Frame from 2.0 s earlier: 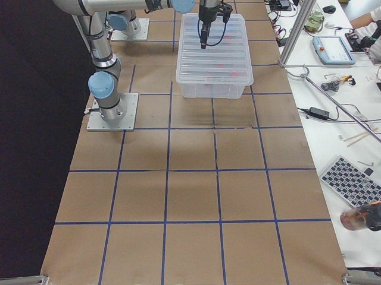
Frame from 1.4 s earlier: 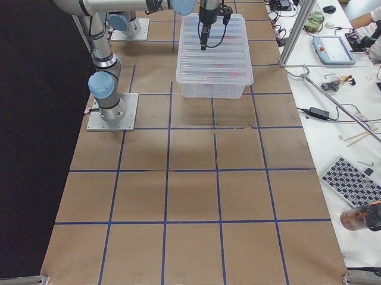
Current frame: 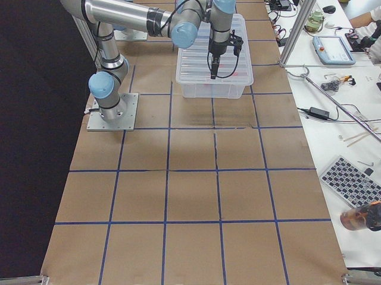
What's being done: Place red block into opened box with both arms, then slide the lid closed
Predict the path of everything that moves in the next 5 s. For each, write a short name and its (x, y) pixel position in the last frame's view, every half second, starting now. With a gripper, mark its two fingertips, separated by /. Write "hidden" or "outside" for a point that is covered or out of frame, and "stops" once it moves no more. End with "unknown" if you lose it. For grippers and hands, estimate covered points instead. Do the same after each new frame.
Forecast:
clear plastic lid: (214, 47) (214, 47) (214, 47) (214, 47) (214, 49) (214, 52) (214, 55) (214, 58) (214, 61) (213, 65) (213, 67)
robot's left gripper: outside outside outside outside outside outside outside outside (219, 4)/(206, 4) (219, 15)/(207, 14) (217, 21)/(206, 19)
robot's right gripper: (213, 74)/(212, 87) (211, 81)/(210, 94) (209, 82)/(209, 95) (207, 82)/(208, 95) (207, 83)/(209, 96) (207, 86)/(209, 100) (207, 91)/(209, 104) (207, 95)/(208, 109) (206, 99)/(208, 112) (206, 102)/(207, 116) (205, 105)/(207, 120)

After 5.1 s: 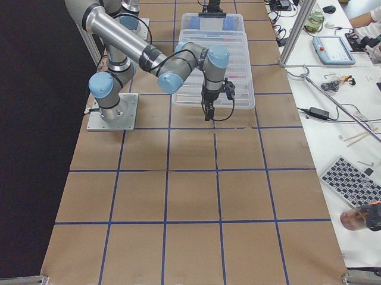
robot's left gripper: (216, 21)/(206, 20) (215, 22)/(207, 21) (215, 20)/(210, 20) (215, 9)/(210, 8) (216, 1)/(211, 0) (216, 8)/(210, 8) (215, 19)/(210, 19) (214, 30)/(209, 29) (212, 38)/(207, 37) (213, 41)/(208, 41) (217, 40)/(206, 39)
robot's right gripper: (205, 106)/(207, 120) (205, 106)/(208, 120) (205, 107)/(209, 121) (206, 108)/(211, 122) (207, 112)/(212, 126) (210, 111)/(215, 124) (214, 103)/(220, 116) (212, 93)/(213, 107) (213, 74)/(210, 86) (211, 51)/(207, 63) (209, 44)/(204, 55)

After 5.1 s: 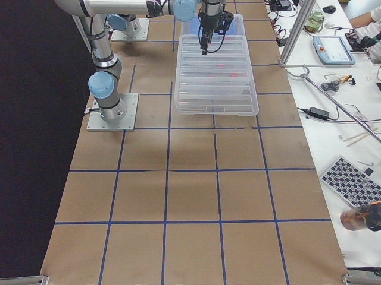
robot's left gripper: (218, 39)/(206, 38) (221, 29)/(208, 28) (222, 11)/(208, 10) outside outside outside outside stops
robot's right gripper: (209, 43)/(204, 54) (208, 43)/(204, 54) (209, 43)/(205, 54) (210, 46)/(207, 57) (214, 68)/(213, 81) (215, 96)/(214, 111) (214, 111)/(213, 127) (209, 119)/(208, 134) (206, 120)/(203, 135) (204, 120)/(202, 135) (203, 118)/(201, 133)

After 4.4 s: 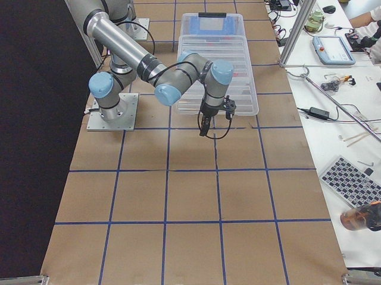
clear plastic lid: (215, 72) (215, 71) (215, 70) (214, 69) (214, 66) (215, 62) (215, 60) (215, 57) (215, 54) (215, 51) (215, 48)
robot's right gripper: (204, 120)/(202, 135) (203, 118)/(201, 133) (202, 114)/(200, 130) (202, 110)/(200, 125) (203, 106)/(202, 121) (204, 103)/(203, 118) (204, 100)/(205, 114) (205, 96)/(206, 110) (205, 91)/(207, 105) (206, 87)/(207, 101) (206, 85)/(207, 99)

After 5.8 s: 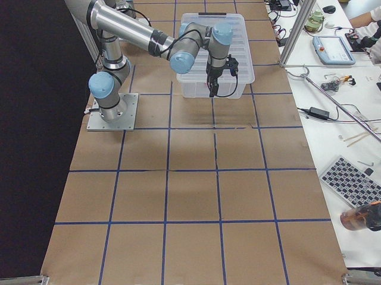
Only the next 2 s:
robot's right gripper: (208, 82)/(210, 96) (217, 71)/(218, 85) (216, 45)/(214, 58) (211, 34)/(209, 46) (210, 34)/(207, 46)

